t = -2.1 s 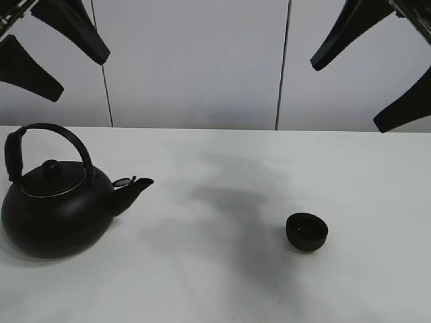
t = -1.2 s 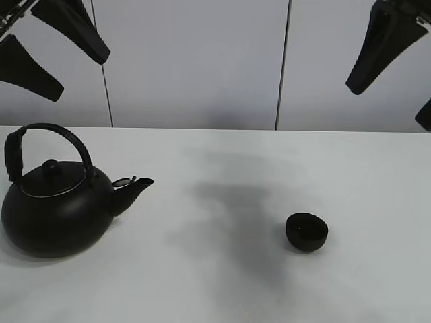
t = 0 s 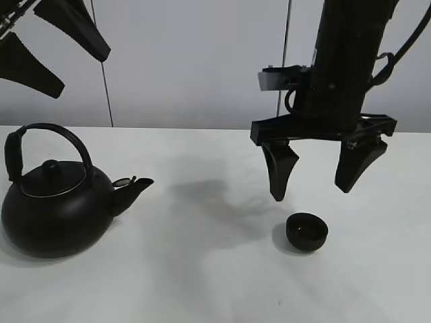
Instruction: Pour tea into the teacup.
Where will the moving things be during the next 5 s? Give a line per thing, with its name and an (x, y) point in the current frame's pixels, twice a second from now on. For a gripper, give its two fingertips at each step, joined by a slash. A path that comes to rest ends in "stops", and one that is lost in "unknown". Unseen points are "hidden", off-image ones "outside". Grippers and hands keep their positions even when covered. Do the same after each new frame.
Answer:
small black teacup: (307, 232) (307, 232) (307, 232) (301, 233) (280, 225) (251, 205) (223, 194) (208, 221) (204, 233) (200, 229) (199, 230)
right gripper: (278, 200)/(343, 190) (272, 223)/(335, 216) (267, 236)/(327, 230) (268, 239)/(318, 234) (258, 231)/(298, 228) (227, 212)/(269, 210) (199, 200)/(242, 198) (184, 228)/(227, 225) (182, 240)/(223, 237) (177, 236)/(220, 233) (179, 220)/(225, 218)

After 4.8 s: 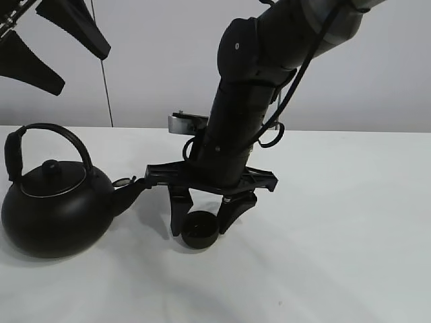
left gripper: (106, 54)/(61, 90) (106, 54)/(61, 90) (106, 54)/(61, 90) (106, 54)/(61, 90) (106, 54)/(61, 90) (106, 54)/(61, 90) (106, 54)/(61, 90) (106, 54)/(61, 90) (106, 54)/(61, 90) (105, 47)/(59, 80) (102, 38)/(57, 68)
right gripper: (175, 236)/(221, 233) (185, 197)/(230, 195) (332, 142)/(378, 138) outside outside outside outside outside outside outside outside

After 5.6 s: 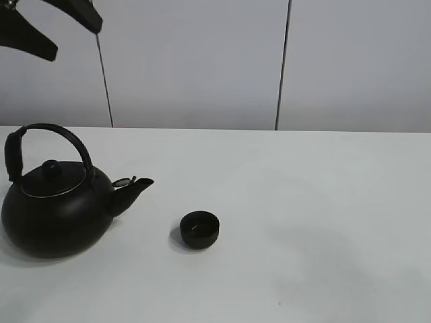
black teapot: (63, 201) (63, 201) (63, 201) (63, 201) (63, 201) (63, 201) (63, 201) (63, 201) (62, 201) (59, 202) (53, 204)
left gripper: (100, 28)/(55, 55) outside outside outside (6, 120)/(0, 145) (15, 130)/(0, 158) (29, 142)/(7, 166) (40, 150)/(17, 168) (37, 147)/(21, 167) (30, 147)/(19, 168) (24, 147)/(14, 168)

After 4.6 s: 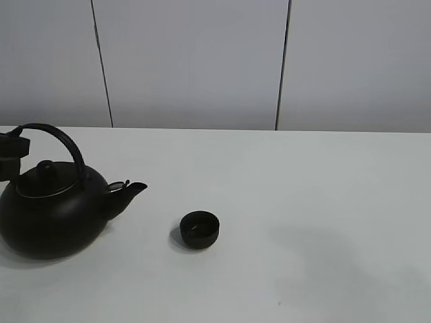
black teapot: (58, 202) (52, 204) (63, 203) (72, 196) (81, 189) (89, 188) (93, 191) (98, 190) (101, 188) (98, 187) (96, 189)
left gripper: (28, 147)/(19, 168) (23, 147)/(13, 168) (37, 144)/(28, 165) (47, 137)/(39, 156) (57, 130)/(51, 147) (67, 129)/(61, 147) (74, 131)/(67, 150) (78, 130)/(71, 150) (82, 129)/(76, 149) (81, 129)/(75, 150) (80, 131)/(74, 154)

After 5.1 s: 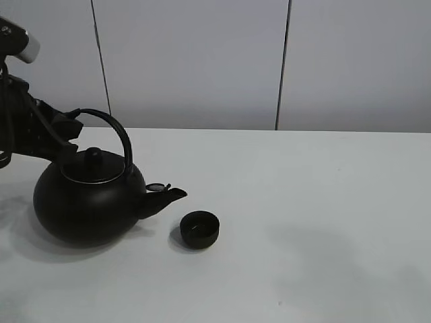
black teapot: (96, 189) (94, 190) (93, 188) (93, 183) (96, 184) (98, 184) (96, 185) (98, 185) (109, 175) (118, 161) (75, 166)
left gripper: (80, 131)/(73, 155) (80, 132)/(73, 157) (80, 130)/(73, 155) (81, 125)/(74, 151) (83, 126)/(73, 154) (85, 126)/(72, 158) (84, 128)/(71, 160) (84, 128)/(73, 158) (87, 119)/(81, 139) (88, 105)/(84, 120) (43, 107)/(38, 123)

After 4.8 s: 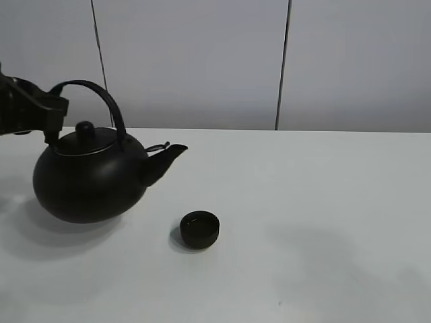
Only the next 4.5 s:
black teapot: (96, 166) (44, 167) (30, 186) (42, 192) (42, 210) (41, 219) stops
left gripper: (67, 108)/(61, 123) (6, 106)/(2, 123) outside (2, 135)/(0, 152) (3, 152)/(0, 171) (10, 157)/(0, 180) (8, 156)/(0, 184) outside outside outside

